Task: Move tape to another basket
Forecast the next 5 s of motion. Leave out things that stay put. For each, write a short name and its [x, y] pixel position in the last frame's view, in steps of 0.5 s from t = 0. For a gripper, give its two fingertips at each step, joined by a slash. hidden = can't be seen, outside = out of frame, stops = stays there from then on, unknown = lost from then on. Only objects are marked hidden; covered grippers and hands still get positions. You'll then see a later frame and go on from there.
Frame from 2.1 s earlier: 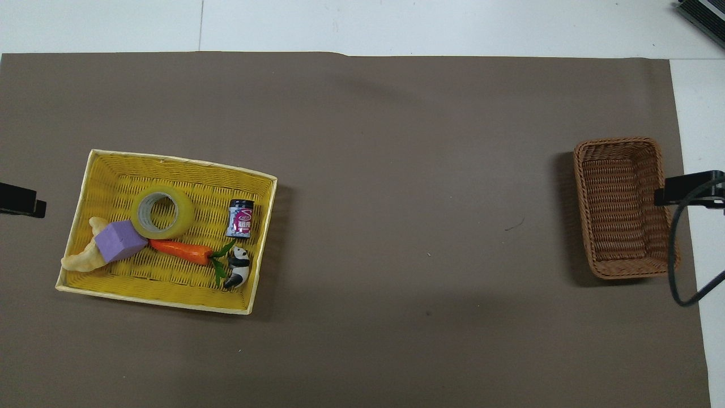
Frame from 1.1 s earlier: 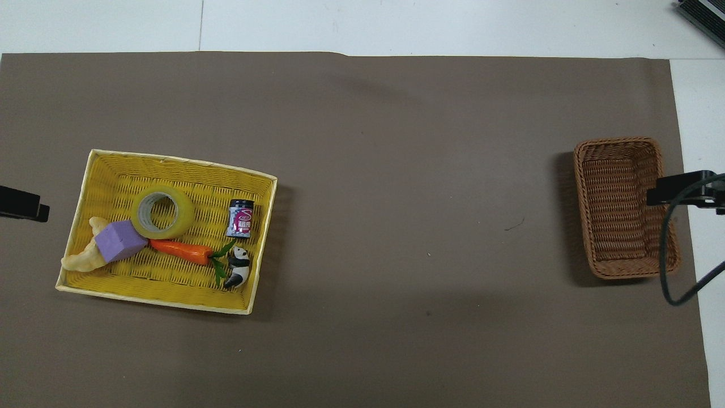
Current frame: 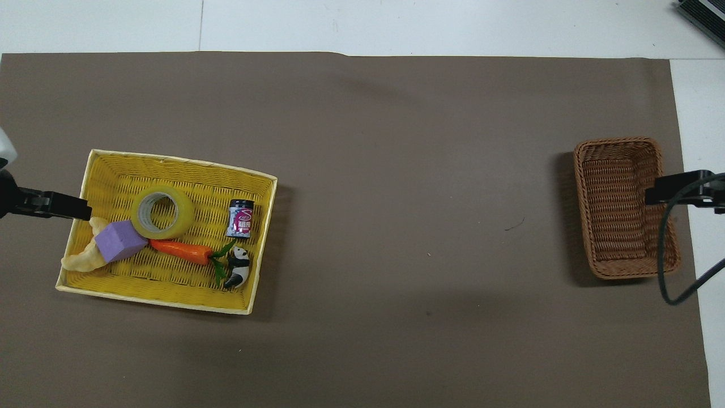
yellow tape roll: [163, 212] [163, 212] [163, 212] [163, 211] [158, 209] [147, 195] [190, 185] [290, 196] [387, 222] [440, 235] [466, 218]
robot's left gripper: [85, 212]/[28, 208] [131, 218]/[86, 208] [162, 213]/[125, 203] [156, 208]/[145, 204] [146, 205]/[135, 202] [129, 199]/[117, 197] [176, 187]/[163, 189] [280, 191]/[269, 194] [374, 231]/[362, 234] [424, 240]/[411, 243] [449, 221]/[436, 226]
robot's right gripper: [716, 205]/[651, 197] [716, 205]/[652, 197] [715, 206]/[651, 197] [714, 206]/[650, 197] [714, 206]/[650, 197] [715, 206]/[651, 197] [714, 206]/[650, 197] [654, 203]/[603, 198] [571, 198]/[526, 197] [542, 204]/[498, 205] [532, 215]/[490, 218]

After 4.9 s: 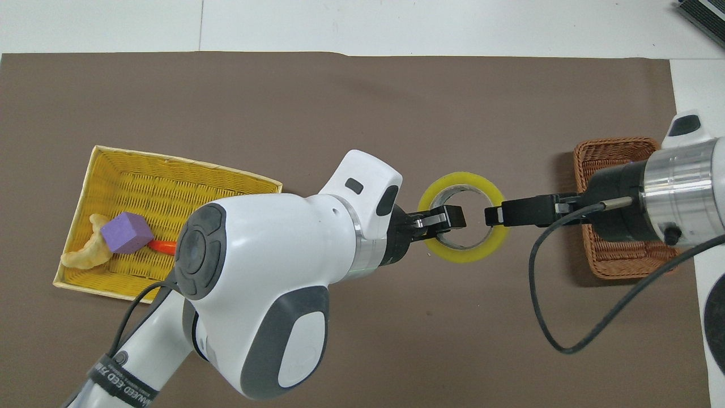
yellow tape roll: [463, 218] [479, 221] [491, 220] [515, 215] [564, 211] [600, 203] [630, 195] [621, 197] stops
robot's left gripper: [448, 222]/[434, 226] [462, 226]/[450, 230] [480, 218]/[443, 232] [487, 211]/[434, 236] [477, 179]/[432, 215] [415, 197]/[370, 229] [298, 163]/[251, 184] [202, 174]/[151, 186] [167, 178]/[117, 195] [124, 163]/[72, 185] [85, 158]/[30, 184]
robot's right gripper: [534, 215]/[491, 217] [519, 218]/[496, 220] [517, 219]/[501, 220] [532, 215]/[516, 215] [582, 212]/[570, 213] [624, 205]/[611, 206] [654, 194]/[643, 194] [642, 193]/[631, 194] [640, 196]/[631, 198] [664, 182]/[635, 185] [684, 152]/[639, 151]

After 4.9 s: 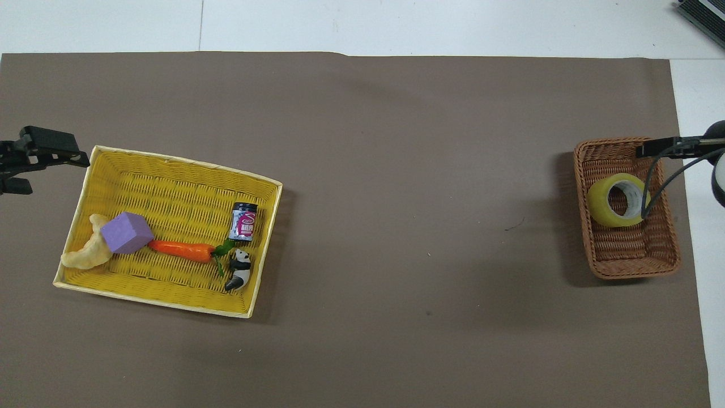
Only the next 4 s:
robot's left gripper: [79, 158]/[25, 184] [106, 164]/[49, 176] [100, 190]/[41, 193] [88, 192]/[28, 197] [87, 192]/[27, 197] [87, 192]/[27, 197] [66, 199]/outside [53, 203]/outside [49, 203]/outside
robot's right gripper: [684, 152]/[642, 152] [665, 167]/[615, 160] outside/[679, 183] outside/[685, 199] outside/[700, 199] outside/[692, 200] outside/[677, 200] stops

